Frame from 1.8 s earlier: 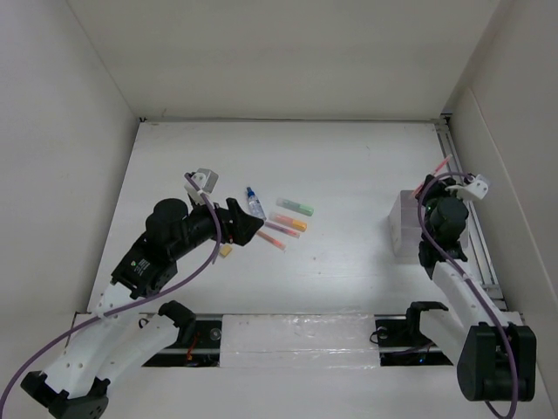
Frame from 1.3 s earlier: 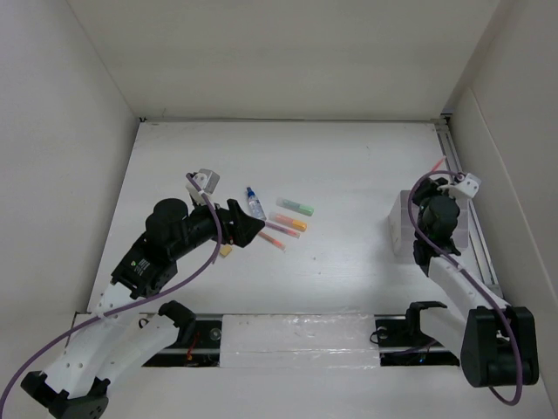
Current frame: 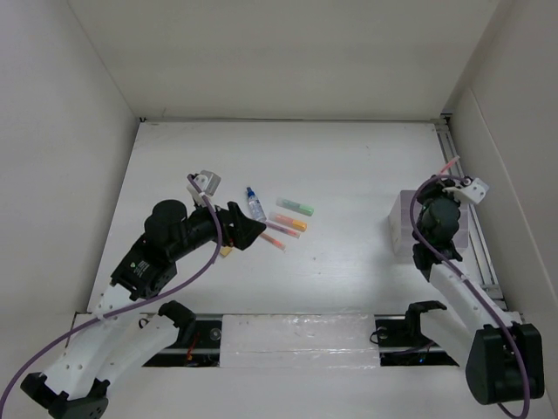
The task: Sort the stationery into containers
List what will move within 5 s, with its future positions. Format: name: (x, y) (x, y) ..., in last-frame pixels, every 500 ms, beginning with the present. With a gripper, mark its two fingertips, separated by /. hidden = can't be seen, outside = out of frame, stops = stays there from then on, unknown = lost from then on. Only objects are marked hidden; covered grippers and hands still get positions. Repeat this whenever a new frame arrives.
thin pink pen: (439, 175) (470, 183) hidden hidden hidden hidden (457, 209) stops
robot's left gripper: (239, 215)/(265, 224) (239, 215)/(265, 225) (238, 215)/(263, 226) (238, 215)/(263, 227) (239, 215)/(263, 228) (239, 215)/(263, 228) (204, 212)/(235, 205) (188, 215)/(219, 200) (188, 216)/(219, 201) (192, 215)/(223, 201) (196, 213)/(227, 201)
robot's right gripper: (437, 176)/(437, 176) (479, 179)/(479, 179) (473, 193)/(473, 193) (470, 194)/(470, 194) (462, 190)/(464, 194) (459, 187)/(463, 192) (388, 142)/(414, 151) (289, 199)/(301, 195) (276, 209)/(284, 204) (274, 223)/(279, 220) (274, 229)/(281, 225)

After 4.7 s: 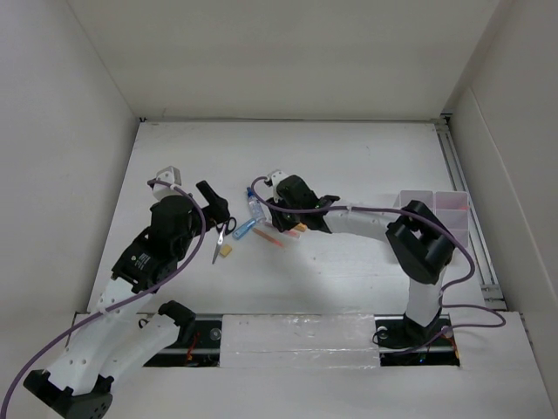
thin purple pen: (282, 230) (282, 230) (281, 229) (281, 227) (287, 219) hidden hidden hidden hidden hidden hidden
robot's right gripper: (274, 224)/(279, 221) (274, 230)/(281, 225) (276, 230)/(282, 226) (279, 229)/(281, 228) (284, 226)/(286, 225) (372, 163)/(375, 164) (457, 178)/(459, 180) (474, 181)/(476, 183) (478, 183)/(479, 186) (473, 185)/(474, 188) (469, 184)/(471, 186)

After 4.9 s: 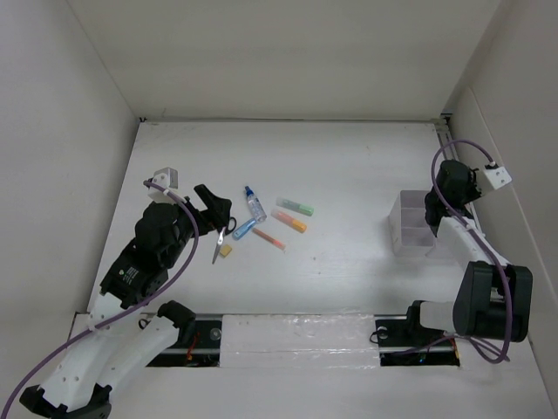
thin orange pen: (269, 238) (269, 238) (269, 238) (269, 238) (269, 238) (269, 238) (269, 238) (269, 238) (269, 238) (268, 239) (321, 220)
robot's left gripper: (199, 209)/(230, 200) (199, 209)/(229, 200) (198, 209)/(229, 200) (198, 209)/(229, 200) (198, 209)/(229, 200) (196, 209)/(227, 200) (187, 217)/(218, 201) (179, 218)/(208, 199) stops
robot's right gripper: (469, 184)/(471, 186) (469, 186)/(470, 189) (465, 187)/(466, 189) (463, 188)/(465, 190) (462, 188)/(466, 193) (424, 171)/(432, 178) (294, 187)/(308, 182) (255, 233)/(264, 226) (255, 235)/(261, 229) (260, 235)/(261, 233) (290, 195)/(292, 194)

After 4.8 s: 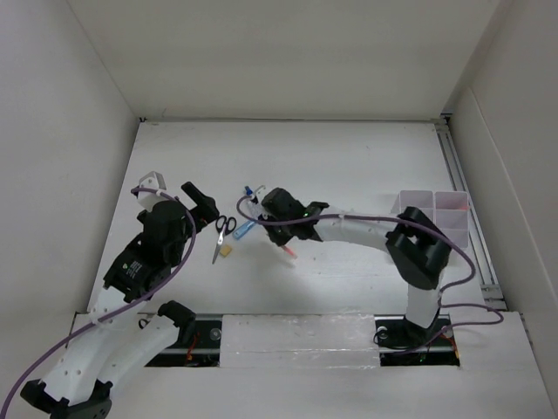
thin orange pen: (282, 245) (389, 176) hidden hidden hidden hidden hidden hidden (455, 209) stops
robot's left gripper: (183, 216)/(212, 199) (183, 216)/(213, 199) (186, 215)/(216, 200) (190, 213)/(220, 199) (192, 212)/(223, 199) stops
robot's right gripper: (273, 237)/(275, 236) (390, 147)/(392, 148) (473, 168)/(474, 170) (483, 185)/(483, 187) (481, 185)/(482, 188) (479, 189)/(480, 191) (474, 190)/(476, 195) (448, 167)/(464, 190) (312, 164)/(339, 163) (264, 220)/(283, 210) (270, 223)/(288, 213)

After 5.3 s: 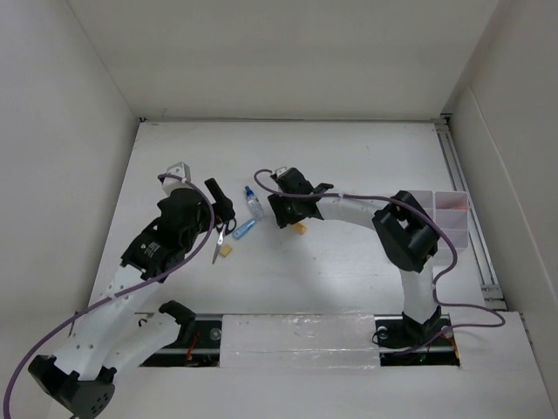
thick orange highlighter: (289, 221) (289, 222) (289, 222) (302, 205) hidden hidden hidden hidden hidden (452, 225) (450, 226)
robot's right gripper: (279, 224)/(293, 217) (281, 221)/(293, 215) (284, 219)/(291, 216) (291, 226)/(296, 223) (359, 153)/(365, 154) (454, 163)/(458, 170) (459, 179)/(462, 185) (478, 195)/(480, 202) (477, 211)/(479, 218) stops

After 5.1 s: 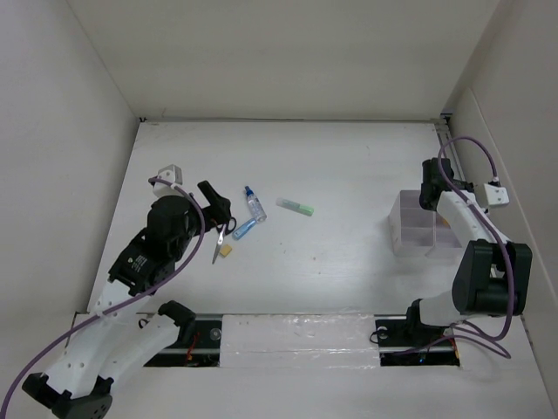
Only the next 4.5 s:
robot's left gripper: (197, 211)/(228, 200) (196, 211)/(227, 200) (196, 211)/(227, 200) (197, 211)/(228, 201) (207, 215)/(238, 205) stops
robot's right gripper: (474, 212)/(475, 219) (467, 209)/(468, 216) (462, 206)/(467, 222) (425, 179)/(440, 201) (298, 163)/(326, 165) (268, 190)/(291, 189) (287, 203)/(309, 192) (282, 208)/(298, 195) (288, 210)/(293, 205) (284, 210)/(295, 200)

